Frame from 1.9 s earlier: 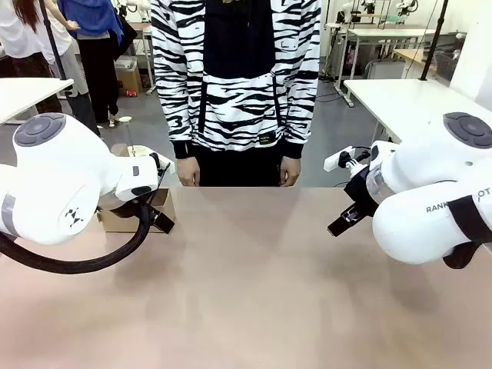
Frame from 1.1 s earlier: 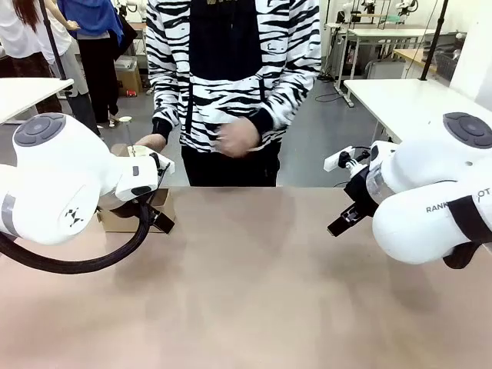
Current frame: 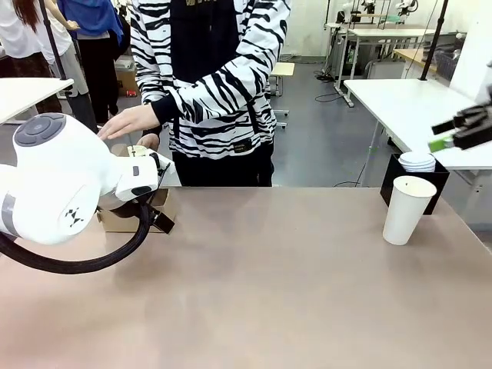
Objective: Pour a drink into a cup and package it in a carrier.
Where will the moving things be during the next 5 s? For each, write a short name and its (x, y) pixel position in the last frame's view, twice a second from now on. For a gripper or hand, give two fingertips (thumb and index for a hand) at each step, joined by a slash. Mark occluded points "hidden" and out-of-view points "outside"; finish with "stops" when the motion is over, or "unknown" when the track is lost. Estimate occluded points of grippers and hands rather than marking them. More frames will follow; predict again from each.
white paper cup: (406, 210) (406, 210) (406, 210) (406, 210) (406, 210) (406, 210) (404, 210) (400, 211) (397, 212) stops
glass French press: (143, 174) (143, 174) (143, 174) (143, 174) (143, 174) (148, 174) (186, 146) (202, 141) (215, 138) (215, 139) (219, 128)
hand on the left: (144, 148)/(145, 157) (144, 148)/(145, 157) (145, 149)/(145, 158) (145, 149)/(145, 158) (145, 149)/(145, 158) (151, 148)/(150, 158) (182, 120)/(178, 129) (195, 111)/(191, 124) (204, 104)/(201, 121) (203, 104)/(200, 121) (209, 95)/(206, 112)
hand on the right: (113, 137)/(98, 136) (117, 141)/(101, 140) (123, 149)/(108, 146) (127, 152)/(111, 148) (129, 153)/(114, 148) (135, 151)/(118, 145) (178, 119)/(164, 119) (194, 104)/(185, 112) (205, 93)/(202, 108) (202, 94)/(200, 108) (214, 88)/(206, 93)
robot's right gripper: (429, 132)/(424, 145) (430, 154)/(434, 167) (444, 159)/(446, 170) (458, 182)/(463, 195) (428, 195)/(436, 210) (429, 196)/(435, 211) (413, 199)/(417, 214) (401, 202)/(407, 218) (382, 208)/(390, 224) stops

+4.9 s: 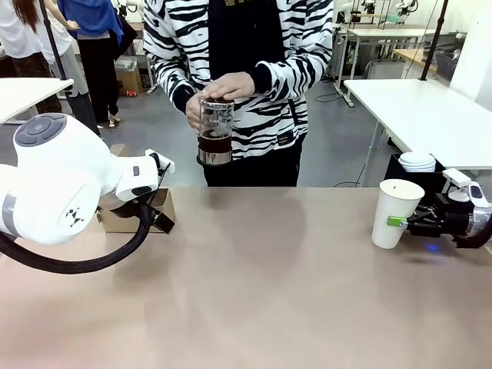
white paper cup: (395, 214) (396, 197) (337, 171) (313, 170) (311, 172) stops
glass French press: (216, 131) (231, 116) (239, 108) (250, 113) (266, 119) (278, 129) (282, 135) (284, 137) (285, 136) (286, 135) (278, 141)
hand on the left: (206, 98)/(202, 115) (223, 81)/(219, 98) (227, 78)/(227, 93) (239, 85)/(240, 99) (256, 92)/(254, 107) (278, 102)/(273, 115) (290, 108)/(284, 118) (297, 109)/(291, 119) (302, 108)/(296, 118) (307, 106)/(301, 116) (281, 114)/(275, 126)
hand on the right: (209, 91)/(201, 97) (234, 77)/(226, 75) (245, 70)/(237, 65) (254, 69)/(254, 73) (265, 75)/(276, 81) (278, 88)/(295, 98) (286, 96)/(306, 110) (292, 100)/(314, 117) (294, 100)/(317, 119) (295, 100)/(319, 119) (276, 95)/(296, 111)
robot's right gripper: (379, 207)/(386, 221) (380, 193)/(385, 207) (326, 162)/(320, 171) (304, 165)/(295, 173) stops

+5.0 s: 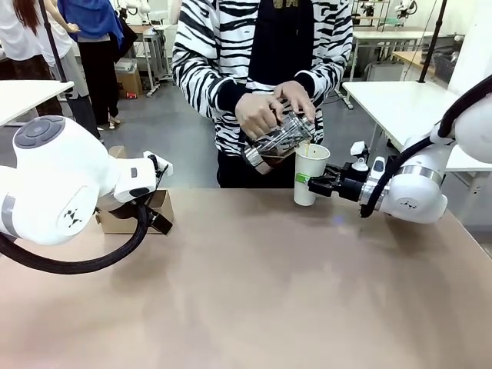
glass French press: (278, 141) (268, 141) (206, 156) (160, 169) (150, 173) stops
hand on the left: (281, 114)/(275, 126) (254, 118)/(253, 129) (205, 129)/(202, 140) (169, 140)/(164, 150) (163, 145)/(159, 154) (174, 165)/(170, 171) (202, 186)/(196, 192) (219, 187)/(213, 195) (231, 184)/(226, 192) (253, 182)/(253, 191) (283, 182)/(289, 195)
hand on the right: (276, 95)/(296, 111) (254, 97)/(266, 107) (205, 120)/(199, 123) (168, 140)/(150, 136) (166, 147)/(146, 141) (222, 153)/(211, 157) (291, 155)/(293, 168) (357, 148)/(371, 147) (398, 148)/(415, 145) (385, 134)/(398, 141) (343, 103)/(356, 114)

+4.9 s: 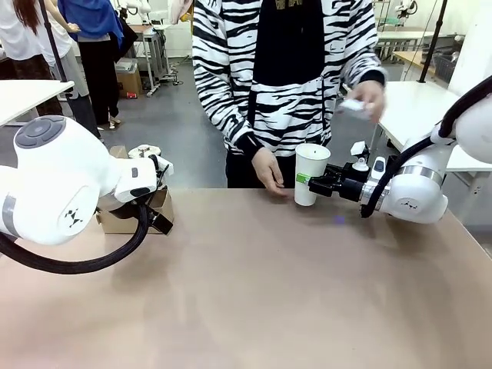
white paper cup: (310, 174) (310, 174) (310, 174) (310, 174) (310, 174) (310, 174) (310, 174) (310, 174) (310, 171) (310, 155) (316, 125)
glass French press: (149, 175) (149, 175) (149, 175) (149, 175) (149, 175) (149, 175) (149, 175) (149, 175) (150, 174) (156, 172) (187, 166)
white plastic lid: (355, 108) (336, 128) (317, 147) (314, 151) (314, 151) (314, 151) (314, 151) (314, 151) (314, 147) (314, 130) (321, 93)
hand on the left: (282, 183)/(288, 195) (288, 176)/(293, 196) (295, 169)/(297, 197) (296, 167)/(298, 196) (294, 167)/(297, 194) (261, 174)/(263, 191) (211, 184)/(204, 191) (191, 185)/(185, 191) (183, 178)/(178, 183) (169, 156)/(169, 163) (184, 139)/(186, 149)
hand on the right: (348, 98)/(361, 110) (324, 121)/(334, 132) (299, 145)/(308, 155) (293, 150)/(302, 161) (301, 136)/(313, 152) (310, 134)/(322, 148) (305, 161)/(309, 170) (298, 164)/(302, 174) (301, 167)/(306, 177) (301, 173)/(304, 181) (301, 171)/(301, 178)
robot's right gripper: (305, 167)/(297, 176) (305, 167)/(297, 176) (305, 168)/(297, 176) (305, 168)/(297, 176) (305, 168)/(297, 176) (305, 168)/(297, 176) (305, 168)/(297, 176) (305, 168)/(297, 176) (305, 168)/(297, 176) (305, 168)/(297, 176) (306, 122)/(298, 129)

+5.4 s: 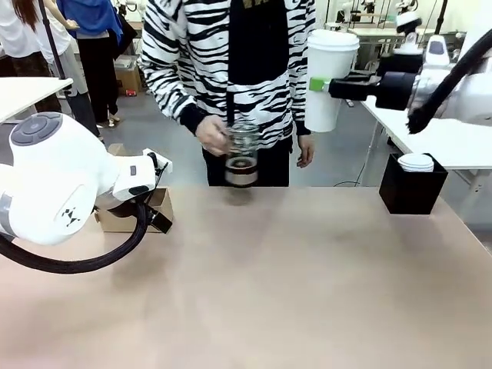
white paper cup: (328, 83) (338, 76) stops
glass French press: (242, 154) (313, 119) (356, 91) hidden hidden hidden hidden hidden hidden hidden hidden
white plastic lid: (333, 40) (345, 28) stops
cardboard cup carrier: (133, 202) (133, 202) (133, 202) (133, 202) (133, 202) (133, 202) (133, 202) (133, 202) (133, 202) (132, 203) (144, 196)
white lidded paper cup: hidden hidden hidden hidden (109, 192) (109, 192) (109, 192) (109, 192) (109, 192) (109, 192) (120, 183)
hand on the left: (228, 133)/(230, 146) (298, 105)/(297, 119) outside outside outside outside outside outside outside (382, 105)/(387, 110) (346, 106)/(348, 111)
robot's left gripper: (169, 231)/(143, 214) (169, 231)/(143, 214) (169, 231)/(143, 214) (169, 231)/(143, 214) (167, 214)/(139, 199) (155, 170)/(121, 160) (137, 144)/(100, 140) (129, 157)/(117, 156) (122, 157)/(121, 157) stops
robot's right gripper: (317, 82)/(309, 87) (330, 70)/(324, 74) (327, 74)/(320, 79) stops

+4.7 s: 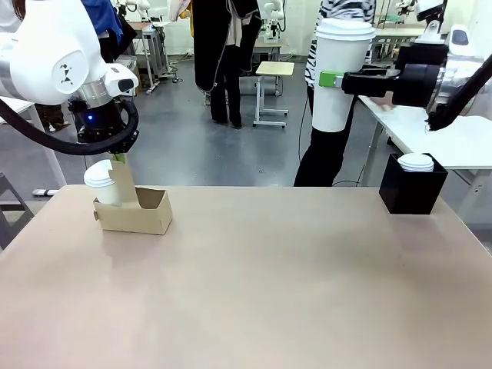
white paper cup: (339, 76) (339, 76) (339, 76) (339, 76) (339, 76) (339, 76) (339, 76) (332, 93) (315, 128) (301, 153) (284, 175)
white plastic lid: (346, 28) (346, 28) (346, 28) (346, 28) (346, 28) (346, 28) (346, 28) (338, 47) (319, 85) (303, 112) (286, 136)
cardboard cup carrier: (131, 204) (153, 191) (179, 186) (218, 217) (235, 252) (238, 263) stops
white lidded paper cup: (108, 191) (128, 177) (153, 172) (192, 202) (210, 239) (213, 252) stops
hand on the left: (382, 105)/(387, 110) (322, 106)/(323, 111) (267, 107)/(264, 113) (238, 108)/(235, 114) outside outside outside outside outside outside (216, 178)/(213, 183)
hand on the right: outside outside outside (301, 108)/(303, 112) (296, 111)/(299, 116) (294, 123)/(298, 129) (290, 130)/(293, 136) outside (294, 150)/(294, 156) (307, 158)/(308, 165) (311, 164)/(314, 171)
robot's left gripper: (122, 162)/(122, 162) (132, 144)/(131, 144) (173, 134)/(172, 134) (219, 161)/(218, 161) (239, 200)/(238, 200) (244, 222)/(243, 222) (245, 221)/(243, 221) (264, 204)/(222, 204) (219, 154)/(175, 149) (217, 153)/(168, 147) (214, 153)/(165, 146)
robot's right gripper: (327, 74)/(320, 79) (327, 74)/(320, 79) (327, 74)/(320, 78) (327, 74)/(320, 78) (327, 74)/(320, 78) (327, 74)/(320, 78) (327, 74)/(320, 78) (327, 76)/(320, 80) (290, 145)/(292, 148) (277, 162)/(283, 169) (271, 168)/(278, 176)

